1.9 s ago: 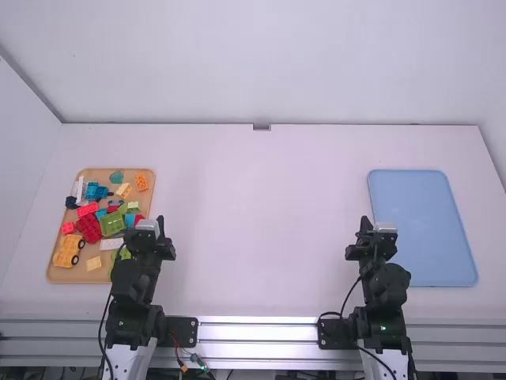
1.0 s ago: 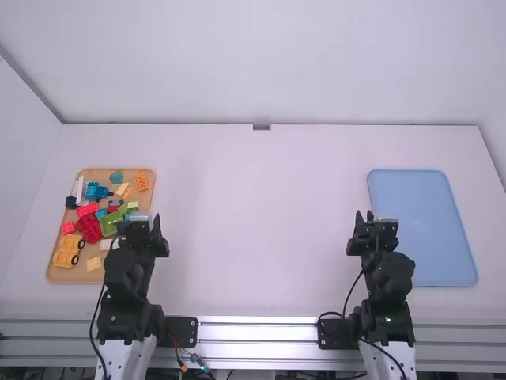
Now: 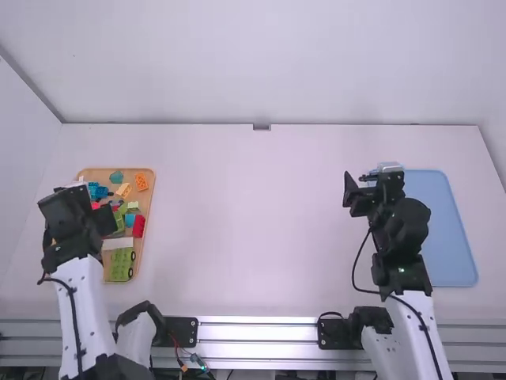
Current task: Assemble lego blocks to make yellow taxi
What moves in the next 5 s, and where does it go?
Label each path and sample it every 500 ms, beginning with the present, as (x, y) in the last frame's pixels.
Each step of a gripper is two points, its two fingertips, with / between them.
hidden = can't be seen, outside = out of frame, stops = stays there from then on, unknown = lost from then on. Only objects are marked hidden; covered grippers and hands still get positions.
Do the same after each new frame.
yellow wheeled car base: hidden (69, 251) (69, 251) (69, 251) (69, 251) (69, 251) (81, 239) (110, 210) (140, 181) (246, 208) (255, 230)
robot's left gripper: (72, 222)/(104, 213) (36, 241)/(76, 230) (44, 239)/(76, 239) (52, 241)/(81, 244) (55, 241)/(83, 244) (61, 242)/(87, 245) (67, 243)/(83, 245) (56, 222)/(73, 221) (148, 165)/(161, 173) (254, 198)/(257, 214) (263, 221)/(265, 239)
robot's right gripper: (346, 172)/(377, 168) (340, 158)/(379, 149) (340, 155)/(380, 146) (339, 152)/(378, 143) (337, 151)/(375, 142) (337, 151)/(375, 142) (337, 151)/(375, 142) (337, 151)/(375, 142) (335, 151)/(373, 142) (341, 150)/(378, 144) (340, 153)/(374, 145)

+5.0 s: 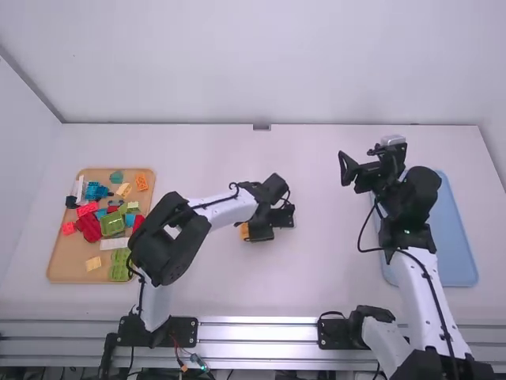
robot's left gripper: (263, 221)/(265, 239) (262, 210)/(264, 240) (189, 142)/(219, 159) (95, 170)/(130, 159) (83, 188)/(117, 183) (101, 187)/(129, 192) (110, 188)/(132, 192) (104, 184)/(128, 188) (111, 183)/(129, 185) (118, 191)/(131, 193) (119, 189)/(131, 191)
robot's right gripper: (340, 153)/(374, 145) (337, 154)/(371, 145) (337, 153)/(371, 144) (338, 152)/(372, 143) (334, 153)/(368, 143) (314, 158)/(347, 141) stops

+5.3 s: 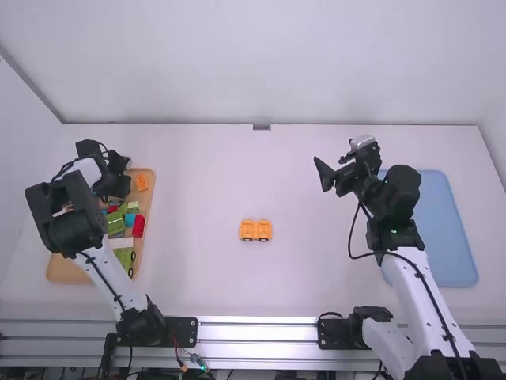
robot's left gripper: (120, 189)/(129, 191) (120, 191)/(130, 193) (120, 192)/(127, 193) (112, 182)/(117, 182) (188, 159)/(192, 163) (248, 176)/(250, 182) (261, 182)/(263, 188) (265, 186)/(267, 193) (266, 188)/(268, 194) (260, 176)/(273, 207) (244, 170)/(255, 196)
robot's right gripper: (315, 158)/(349, 141) (315, 158)/(349, 141) (315, 158)/(348, 141) (309, 160)/(341, 141) (295, 161)/(315, 147) (274, 182)/(283, 171) (271, 186)/(280, 180) (263, 190)/(272, 185) (264, 190)/(269, 187) (268, 188)/(272, 185) (269, 192)/(271, 185)

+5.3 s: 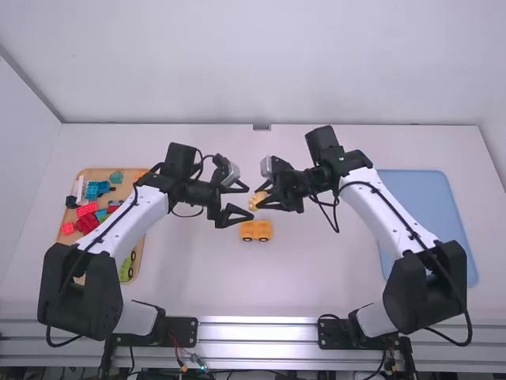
light yellow lego brick: (258, 200) (257, 198) (257, 197) (255, 196) (255, 196) (255, 196) (269, 197) (282, 210) (294, 224) (295, 230) (295, 230)
robot's left gripper: (249, 190)/(253, 217) (252, 194)/(252, 215) (262, 194)/(262, 213) (253, 191)/(254, 207) (254, 196)/(254, 205) (254, 197)/(254, 206) (263, 196)/(266, 205) (277, 208)/(280, 217) (290, 226)/(291, 234) (289, 220)/(291, 237) (282, 206)/(286, 235)
robot's right gripper: (258, 204)/(257, 194) (256, 203)/(256, 193) (255, 202)/(255, 192) (254, 203)/(254, 193) (254, 201)/(254, 192) (253, 211)/(253, 178) (301, 174)/(323, 151) (329, 201)/(362, 192) (341, 203)/(376, 198) (332, 200)/(366, 193) (325, 205)/(357, 192)

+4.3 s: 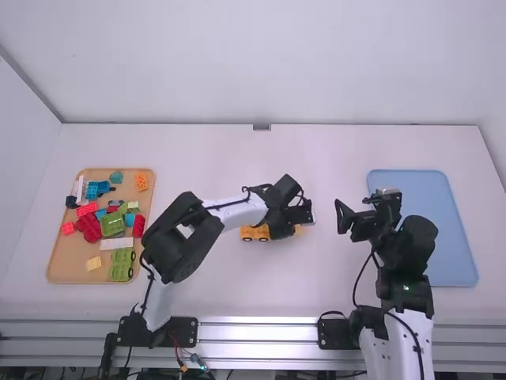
light yellow lego brick: (295, 230) (295, 230) (295, 230) (295, 230) (295, 230) (295, 230) (297, 228) (293, 228) (289, 229) (282, 228) (274, 228)
robot's left gripper: (289, 224)/(291, 233) (289, 213)/(293, 242) (270, 189)/(272, 219) (240, 203)/(243, 230) (244, 211)/(245, 243) (244, 212)/(245, 243) (244, 212)/(246, 243) (250, 215)/(250, 246) (250, 217)/(252, 246) (258, 218)/(258, 240) (262, 223)/(261, 240)
robot's right gripper: (336, 201)/(370, 194) (332, 200)/(365, 192) (303, 228)/(321, 203) (291, 239)/(299, 208) (290, 242)/(295, 218) (289, 236)/(292, 222) (295, 234)/(298, 222) (292, 236)/(293, 226) (290, 236)/(291, 228) (270, 233)/(270, 224) (266, 234)/(266, 225)

